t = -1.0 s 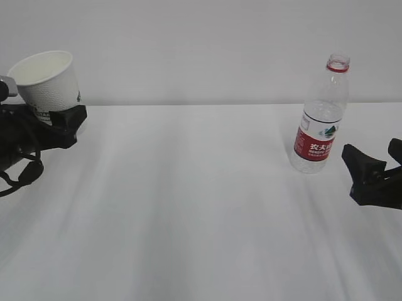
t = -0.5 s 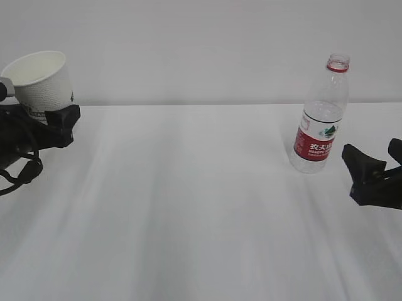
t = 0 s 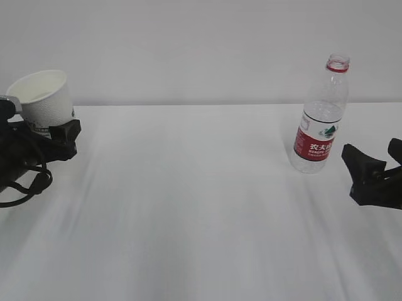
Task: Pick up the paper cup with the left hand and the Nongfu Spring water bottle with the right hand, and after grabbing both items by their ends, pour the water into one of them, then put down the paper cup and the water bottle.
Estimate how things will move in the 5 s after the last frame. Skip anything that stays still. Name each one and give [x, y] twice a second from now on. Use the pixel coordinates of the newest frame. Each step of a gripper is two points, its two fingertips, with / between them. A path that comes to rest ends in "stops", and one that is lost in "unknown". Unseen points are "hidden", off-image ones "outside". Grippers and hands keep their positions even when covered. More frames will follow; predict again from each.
white paper cup: [48, 108] [52, 114] [57, 119] [60, 123] [62, 125] [65, 128] stops
robot's left gripper: [49, 122]/[78, 124] [47, 138]/[76, 138] [57, 131]/[84, 131] [65, 137]/[91, 137] [65, 138]/[92, 138] [61, 136]/[94, 136] [49, 147]/[84, 147] [38, 149]/[73, 149] [38, 152]/[70, 152] [34, 138]/[67, 140] [13, 104]/[49, 106]
robot's right gripper: [346, 157]/[386, 150] [345, 158]/[384, 150] [344, 157]/[384, 150] [344, 157]/[384, 150] [344, 154]/[383, 147] [343, 154]/[382, 147] [343, 154]/[382, 147] [342, 158]/[381, 148] [340, 159]/[379, 146] [340, 161]/[379, 149] [358, 139]/[400, 127]

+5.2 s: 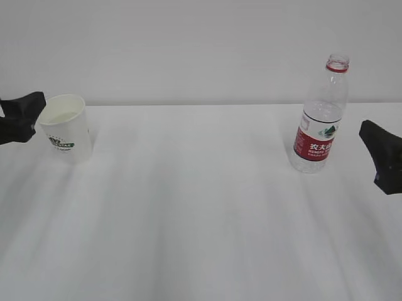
robot's left gripper: [3, 94]/[40, 96] outside/[5, 72] outside outside outside stops
robot's right gripper: [366, 134]/outside [399, 127]/outside outside outside outside outside stops

